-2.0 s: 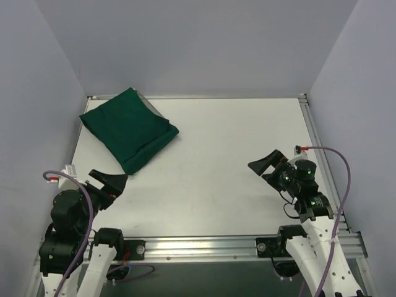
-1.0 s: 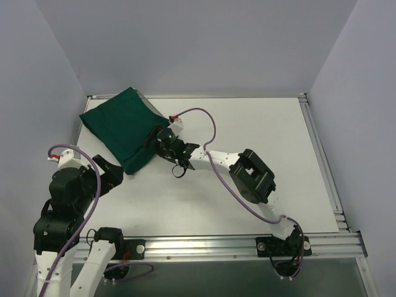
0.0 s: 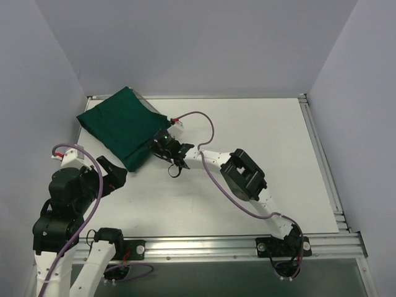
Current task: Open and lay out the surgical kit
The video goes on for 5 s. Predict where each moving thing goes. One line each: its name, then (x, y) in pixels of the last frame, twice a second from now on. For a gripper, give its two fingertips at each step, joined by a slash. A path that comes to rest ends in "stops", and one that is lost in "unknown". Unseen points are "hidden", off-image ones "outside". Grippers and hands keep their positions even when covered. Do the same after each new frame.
green surgical drape: (126, 128) (147, 133) (191, 139) (191, 139) (191, 139) (191, 139) (191, 139) (191, 139) (186, 140) (178, 143) (170, 144)
wire mesh instrument tray: (127, 124) (146, 129) (188, 134) stops
left gripper: (127, 171)/(102, 157) (135, 170)/(116, 150) (153, 160)/(134, 136) (175, 149)/(166, 128) (179, 161)/(175, 137) (183, 157)/(181, 129) (188, 159)/(193, 130) (208, 155)/(216, 139) (190, 154)/(195, 147) (139, 154)/(140, 150) (103, 156)/(99, 155)
right gripper: (150, 145)/(153, 149) (185, 137)/(187, 141) (230, 131)/(231, 134) (236, 139)/(246, 142) (232, 144)/(243, 149) (225, 151)/(237, 155) (223, 150)/(230, 152) (225, 145)/(229, 147) (221, 142)/(227, 145) (209, 140)/(220, 144) (191, 142)/(206, 144)

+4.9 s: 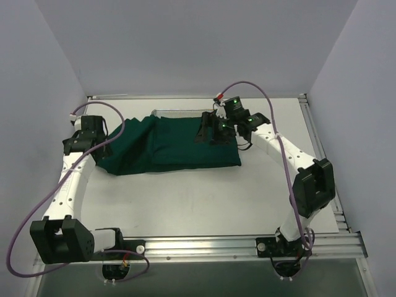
green surgical drape: (170, 144) (168, 144) (168, 144) (168, 144) (168, 144) (172, 143) (192, 140) (197, 141) (197, 142) (197, 142) (193, 143)
left gripper: (101, 156)/(99, 154) (114, 157)/(99, 162) (122, 155)/(97, 168) (121, 155)/(92, 171) (121, 155)/(90, 173) (122, 155)/(91, 173) (125, 158)/(93, 174) (118, 148)/(98, 156) (119, 130)/(106, 133) (120, 126)/(110, 128) (102, 132)/(96, 134)
right gripper: (196, 140)/(210, 144) (166, 150)/(180, 145) (144, 161)/(155, 166) (145, 164)/(150, 174) (147, 163)/(153, 169) (166, 159)/(169, 162) (267, 132)/(270, 135) (276, 120)/(284, 127) (263, 120)/(276, 128) (259, 123)/(272, 130) (259, 117)/(271, 123)

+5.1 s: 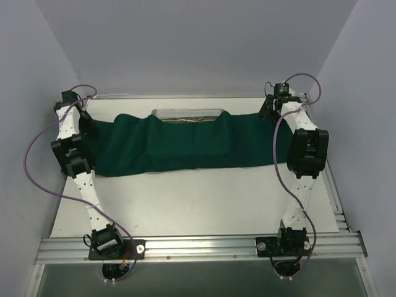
left gripper: (98, 134)/(93, 135) (107, 118)/(96, 123) (120, 117)/(111, 121) (124, 118)/(114, 122) (129, 117)/(118, 122) (136, 116)/(124, 120) (138, 112)/(131, 118) (139, 113)/(131, 118) (139, 113)/(131, 118) (136, 115)/(128, 120) (136, 114)/(128, 120)
right gripper: (259, 116)/(271, 122) (284, 122)/(289, 127) (294, 127)/(298, 131) (295, 124)/(300, 128) (281, 104)/(290, 110) (280, 112)/(289, 117) (284, 113)/(290, 117) (286, 113)/(290, 116) (288, 113)/(292, 116) (293, 116)/(297, 118) (295, 130)/(301, 135)

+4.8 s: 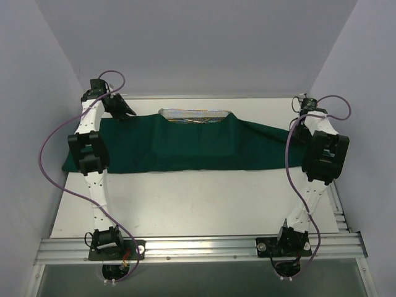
right gripper: (293, 134)/(298, 137) (296, 125)/(304, 132) (299, 116)/(310, 127) (287, 120)/(300, 130) (292, 127)/(301, 134) (295, 140)/(302, 147) (290, 149)/(300, 162) (297, 123)/(307, 132) (297, 123)/(303, 129) (300, 123)/(304, 128) (302, 121)/(306, 125)

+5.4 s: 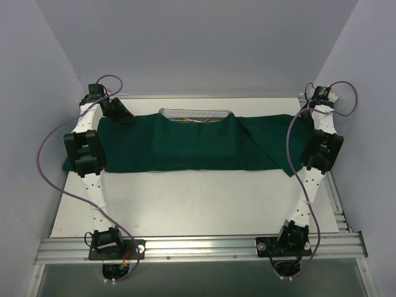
left gripper: (134, 117)/(123, 123) (134, 119)/(121, 126) (133, 118)/(118, 126) (132, 118)/(117, 126) (133, 118)/(116, 126) (131, 117)/(116, 125) (123, 108)/(114, 115) (122, 110)/(113, 116) (136, 114)/(126, 120) (149, 117)/(138, 124) (150, 112)/(137, 119)
right gripper: (302, 116)/(306, 119) (293, 122)/(304, 134) (293, 156)/(301, 173) (292, 163)/(295, 178) (291, 166)/(294, 177) (289, 165)/(291, 169) (288, 149)/(291, 152) (284, 145)/(286, 146) (283, 143)/(286, 145) (283, 142)/(285, 144) (282, 140)/(285, 142)

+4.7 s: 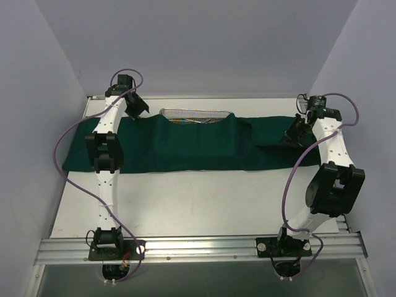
left gripper: (149, 113)/(136, 120) (152, 111)/(139, 119) (155, 114)/(142, 122) (155, 115)/(144, 123) (158, 115)/(151, 119) (154, 117)/(151, 120) (150, 118)/(147, 120) (148, 126)/(143, 129) (170, 129)/(162, 131) (186, 126)/(178, 129) (217, 129)/(203, 132)
right gripper: (282, 140)/(285, 142) (282, 139)/(285, 141) (282, 139)/(285, 141) (282, 139)/(285, 141) (282, 139)/(285, 141) (282, 139)/(284, 141) (282, 139)/(285, 141) (302, 160)/(304, 163) (296, 177)/(298, 181) (284, 180)/(286, 183) (279, 184)/(282, 187)

